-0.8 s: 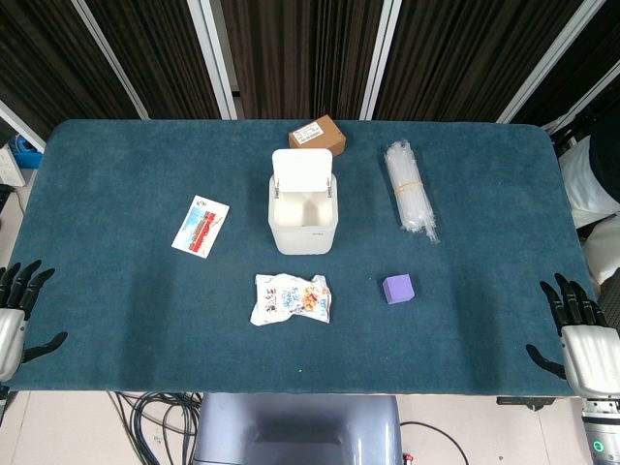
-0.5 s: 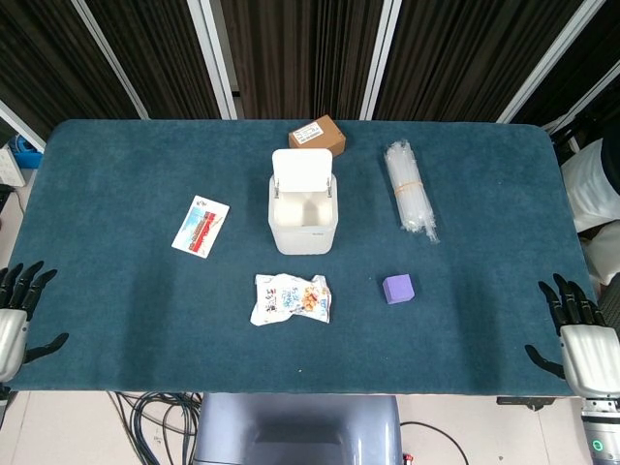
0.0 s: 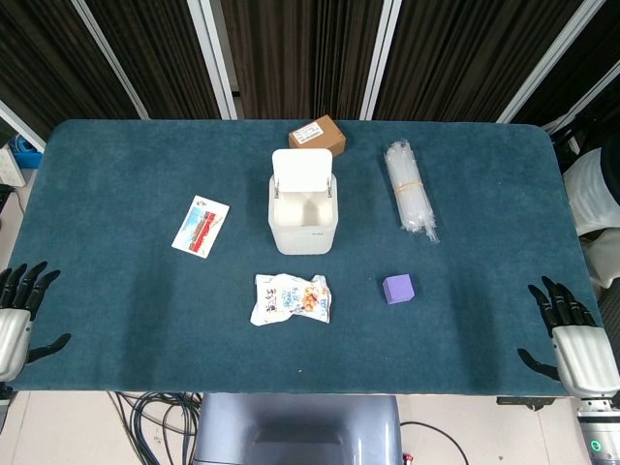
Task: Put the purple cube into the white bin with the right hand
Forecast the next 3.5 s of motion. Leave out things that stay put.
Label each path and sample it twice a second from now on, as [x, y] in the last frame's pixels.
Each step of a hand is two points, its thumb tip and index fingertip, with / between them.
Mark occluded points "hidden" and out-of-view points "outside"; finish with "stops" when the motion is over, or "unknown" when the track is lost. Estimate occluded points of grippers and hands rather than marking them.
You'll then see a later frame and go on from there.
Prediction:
purple cube: [398, 289] [398, 289] [398, 289] [396, 284] [402, 252] [375, 204] [326, 201] hidden
right robot hand: [518, 350]/[529, 286] [476, 331]/[465, 272] [435, 313]/[411, 262] [406, 298]/[385, 259] [404, 266]/[396, 235] [377, 220]/[369, 185] [333, 218]/[314, 172] [333, 237]/[305, 177]

